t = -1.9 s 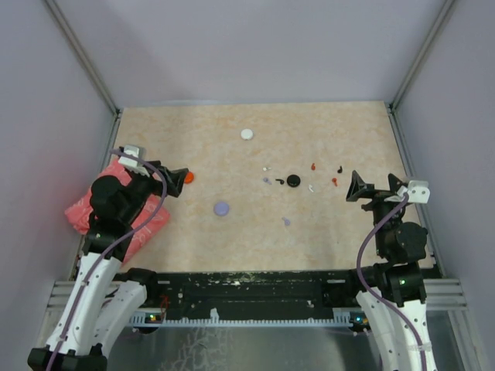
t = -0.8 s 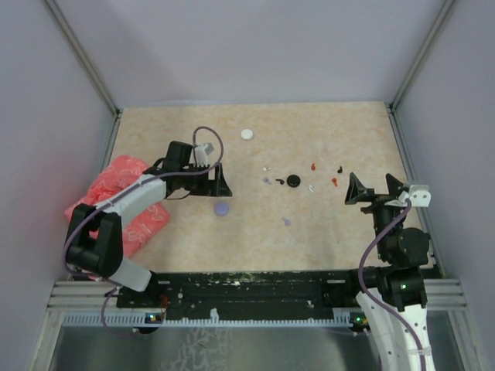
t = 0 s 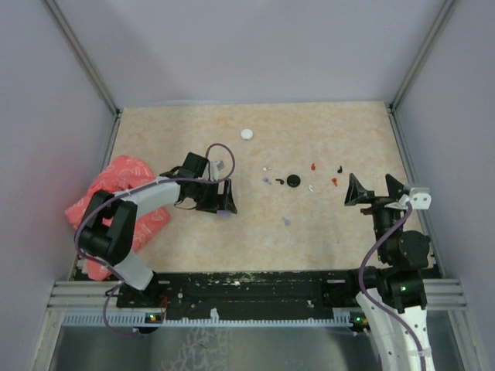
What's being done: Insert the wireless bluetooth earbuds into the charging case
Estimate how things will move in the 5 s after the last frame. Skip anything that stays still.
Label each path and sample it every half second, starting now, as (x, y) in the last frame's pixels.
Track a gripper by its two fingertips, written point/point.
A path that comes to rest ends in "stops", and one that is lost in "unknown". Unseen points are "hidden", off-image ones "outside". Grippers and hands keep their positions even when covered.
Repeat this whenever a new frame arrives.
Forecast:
purple charging case: (224, 210) hidden hidden hidden hidden hidden hidden hidden (255, 182) (261, 185) (263, 185)
robot's left gripper: (218, 212)/(236, 212) (231, 214)/(249, 215) (230, 204)/(249, 208) (219, 206)/(238, 211) (221, 204)/(238, 209) (227, 203)/(240, 206) (225, 202)/(237, 206) (237, 185)/(248, 193) (253, 176)/(263, 189) (261, 180)/(270, 194) (262, 180)/(271, 193)
robot's right gripper: (352, 172)/(387, 173) (352, 172)/(387, 173) (353, 172)/(387, 173) (352, 172)/(387, 173) (353, 173)/(388, 173) (353, 173)/(387, 173) (341, 171)/(373, 170) (309, 166)/(335, 161) (288, 172)/(306, 164) (261, 180)/(276, 173) (261, 187)/(271, 182)

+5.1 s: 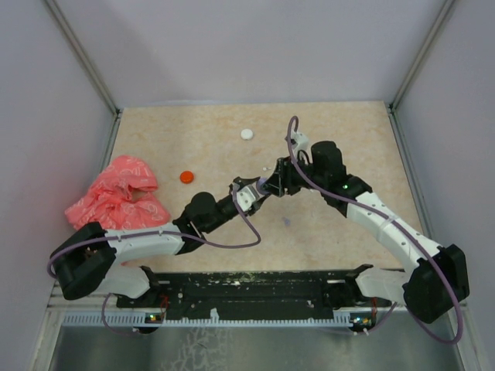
purple charging case: (263, 185) (264, 186) (263, 186) (258, 188) (254, 191) (253, 196) (253, 195) (252, 195) (250, 193) (239, 187) (229, 190)
robot's left gripper: (262, 180)/(271, 193) (261, 178)/(273, 196) (240, 173)/(253, 194) (247, 186)/(251, 203) (251, 192)/(251, 202) (252, 196)/(252, 201) (252, 196)/(251, 200) (249, 196)/(249, 201) (249, 196)/(249, 201) (234, 187)/(236, 191) (224, 193)/(227, 197)
robot's right gripper: (261, 187)/(270, 183) (263, 186)/(266, 185) (263, 187)/(265, 185) (260, 189)/(261, 186) (253, 194)/(254, 190) (253, 197)/(254, 193) (253, 196)/(255, 191) (255, 193)/(256, 187) (255, 189)/(259, 178) (271, 191)/(283, 179) (282, 215)/(297, 210)

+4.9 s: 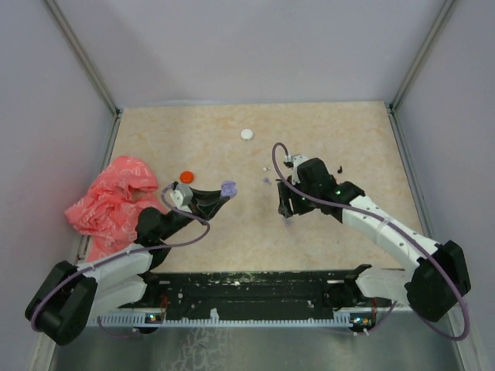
purple charging case: (229, 189) (228, 192) (228, 193) (229, 194) (229, 195) (229, 195) (228, 194) (225, 192) stops
purple earbud: (286, 222) hidden hidden hidden (275, 224) hidden hidden hidden hidden hidden hidden
robot's right gripper: (280, 210)/(295, 205) (281, 220)/(297, 217) (280, 226)/(292, 223) (261, 221)/(272, 218) (268, 222)/(280, 217) (265, 229)/(277, 224) (258, 228)/(269, 223) (260, 217)/(268, 212) (264, 220)/(271, 217) stops

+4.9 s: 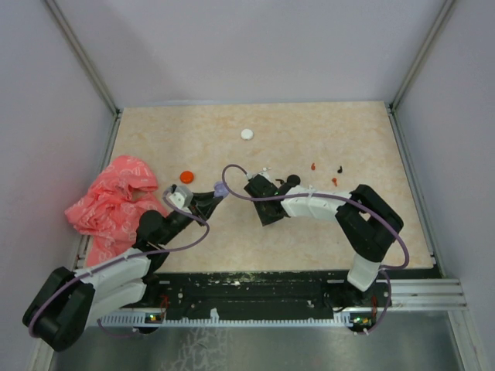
purple earbud: hidden hidden hidden (224, 173) (220, 179) (219, 182) stops
robot's left gripper: (219, 193)/(222, 196) (220, 193)/(223, 196) (220, 188)/(223, 192) (221, 184)/(224, 189) (224, 184)/(227, 188) (224, 184)/(226, 189) (221, 185)/(224, 189) stops
robot's right gripper: (265, 221)/(270, 219) (264, 211)/(267, 210) (246, 186)/(250, 184) (226, 169)/(229, 168) (219, 173)/(221, 171) (217, 177)/(219, 175) (218, 180)/(220, 178) (216, 180)/(217, 179) (216, 180)/(218, 179) (218, 180)/(219, 179) (221, 180)/(223, 180)

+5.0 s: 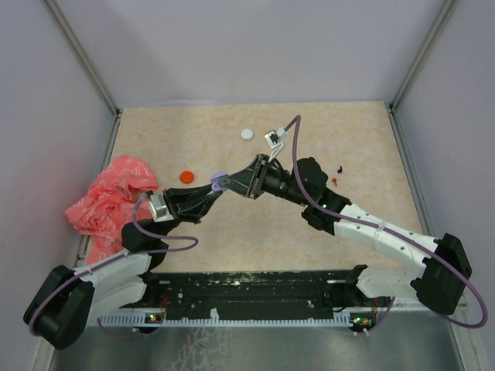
purple charging case: (220, 182) (221, 182) (226, 186) (227, 190) (229, 194) (230, 196) (233, 197) (234, 197) (233, 197) (230, 192) (229, 191)
purple earbud: (219, 183) (220, 184) hidden hidden hidden hidden hidden (236, 199) (235, 200) (232, 195) (231, 194)
robot's left gripper: (218, 185)/(221, 190) (219, 186)/(222, 191) (225, 190)/(227, 195) (226, 193)/(228, 198) (229, 196)/(230, 202) (231, 197)/(232, 202) (231, 200)/(233, 205) (231, 200)/(232, 205) (230, 201)/(231, 206) (227, 196)/(228, 200) (226, 195)/(227, 200)
robot's right gripper: (221, 180)/(222, 179) (220, 181)/(224, 180) (222, 185)/(228, 182) (222, 193)/(228, 186) (222, 199)/(225, 188) (220, 201)/(222, 187) (224, 182)/(231, 167) (238, 203)/(241, 190) (236, 204)/(238, 192) (239, 210)/(240, 197) (235, 203)/(235, 192)

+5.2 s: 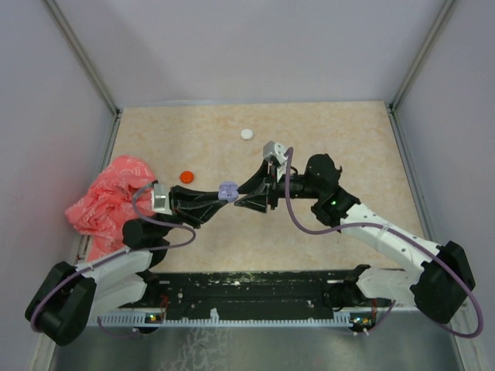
robot's right gripper: (234, 202)/(235, 192) (234, 197)/(234, 192) (236, 198)/(236, 193) (239, 201)/(239, 196) (240, 202)/(242, 192) (252, 183)/(259, 176) (259, 173)/(266, 169) (261, 178)/(267, 174) (264, 182)/(268, 179) (268, 184)/(271, 182) (257, 167)/(260, 165)

